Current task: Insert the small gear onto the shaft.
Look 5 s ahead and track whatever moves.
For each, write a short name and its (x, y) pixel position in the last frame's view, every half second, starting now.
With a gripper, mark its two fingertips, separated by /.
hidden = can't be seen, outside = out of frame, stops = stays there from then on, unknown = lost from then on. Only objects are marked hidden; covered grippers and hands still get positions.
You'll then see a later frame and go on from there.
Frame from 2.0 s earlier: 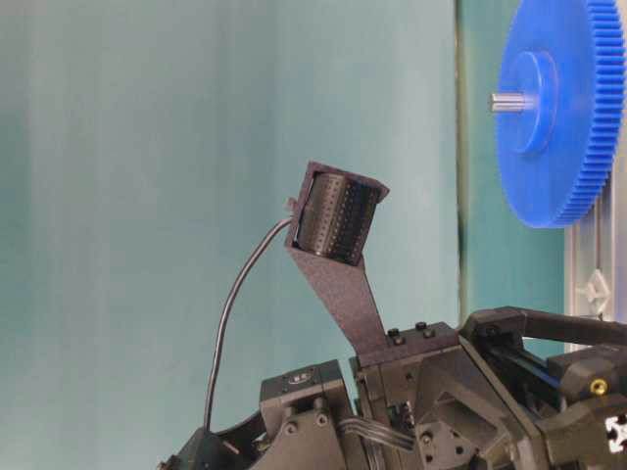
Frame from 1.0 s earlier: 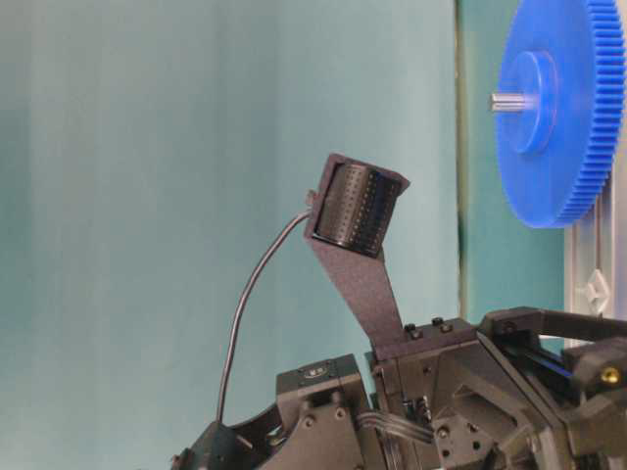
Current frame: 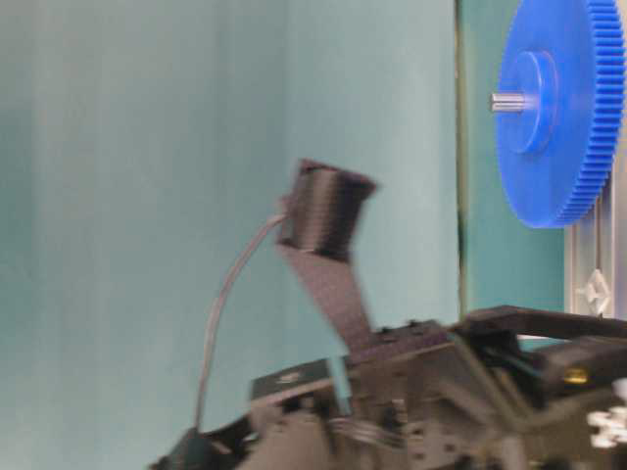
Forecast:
small blue gear: hidden (587, 331) (490, 337) (361, 337) (327, 335) (368, 339) (419, 337) (469, 332) (502, 326) (513, 324) (513, 334)
black robot gripper: outside (554, 369)/(537, 341) (479, 351)/(466, 327) (349, 347)/(341, 323) (316, 343)/(309, 323) (358, 347)/(350, 328) (411, 345)/(401, 326) (464, 340)/(452, 322) (499, 330)/(485, 314) (511, 321)/(497, 307) (508, 338)/(493, 322)

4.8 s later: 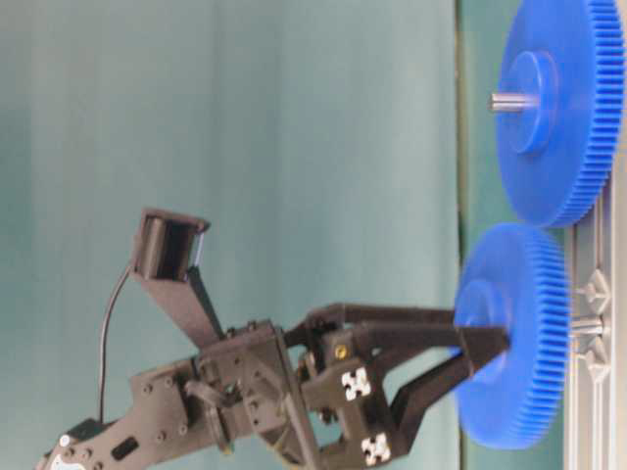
small blue gear: (513, 336) (512, 331) (511, 329) (511, 328) (517, 333) (572, 327) stops
black robot gripper: (508, 339)/(494, 323) (507, 336)/(492, 319) (506, 335)/(492, 318) (506, 332)/(492, 317) (509, 327)/(488, 317) (437, 312)/(409, 306) (428, 308)/(400, 303) (424, 306)/(397, 301) (328, 317)/(312, 307) (258, 358)/(252, 337) (210, 373)/(213, 349)

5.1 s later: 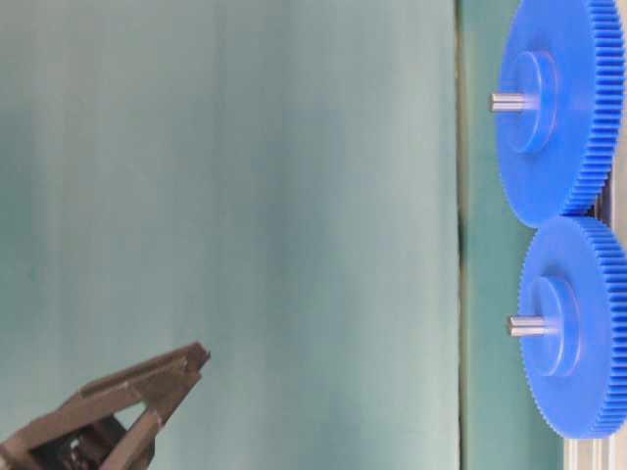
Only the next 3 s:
black robot gripper: (200, 374)/(205, 351) (201, 397)/(208, 370) (248, 394)/(247, 367) (271, 397)/(266, 369) (280, 401)/(274, 373) (295, 407)/(286, 377) (310, 413)/(298, 382)

